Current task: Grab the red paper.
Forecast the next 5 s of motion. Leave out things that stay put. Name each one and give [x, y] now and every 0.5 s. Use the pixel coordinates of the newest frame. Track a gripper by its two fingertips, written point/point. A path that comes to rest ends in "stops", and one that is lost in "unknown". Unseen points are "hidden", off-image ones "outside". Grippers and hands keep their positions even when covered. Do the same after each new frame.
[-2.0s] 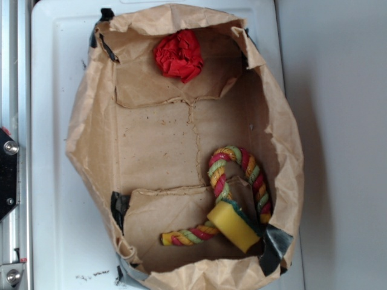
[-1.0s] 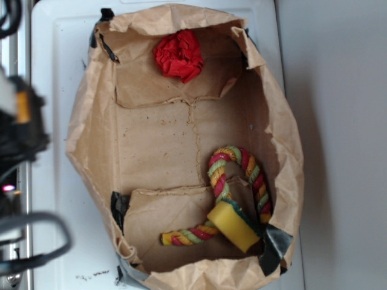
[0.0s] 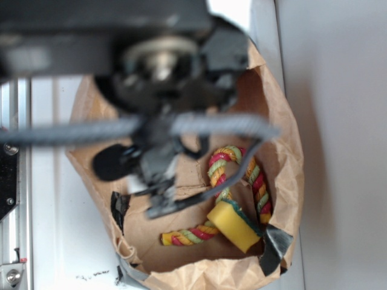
robot's right gripper: [165, 74]/[186, 154] [178, 72]/[228, 132] [164, 57]/[234, 85] [144, 59]/[217, 72] [157, 75]/[225, 85] [158, 87]/[223, 96] [152, 103]/[215, 113] [152, 103]/[215, 113] [158, 99]/[219, 109] [168, 91]/[225, 100] [158, 91]/[214, 99]

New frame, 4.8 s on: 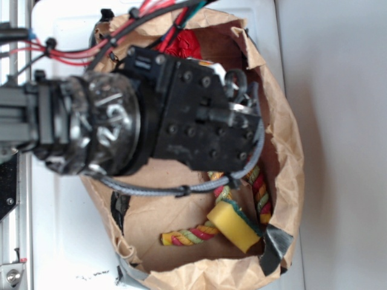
robot's right gripper: [165, 91]/[221, 100] [153, 84]/[209, 89] [154, 67]/[210, 68] [158, 53]/[214, 52] [161, 49]/[217, 46] [166, 48]/[220, 44] [179, 49]/[231, 44] [181, 52]/[228, 48] [187, 52]/[219, 50] [182, 43]/[215, 45] [209, 52]/[238, 70]

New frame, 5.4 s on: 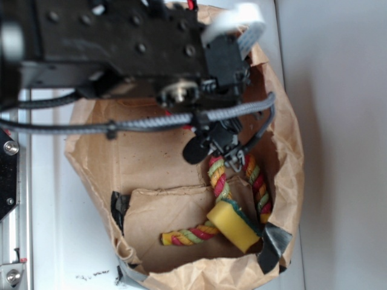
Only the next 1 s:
robot's right gripper: [222, 93]/[243, 122] [219, 107]/[239, 140] [223, 119]/[244, 156]

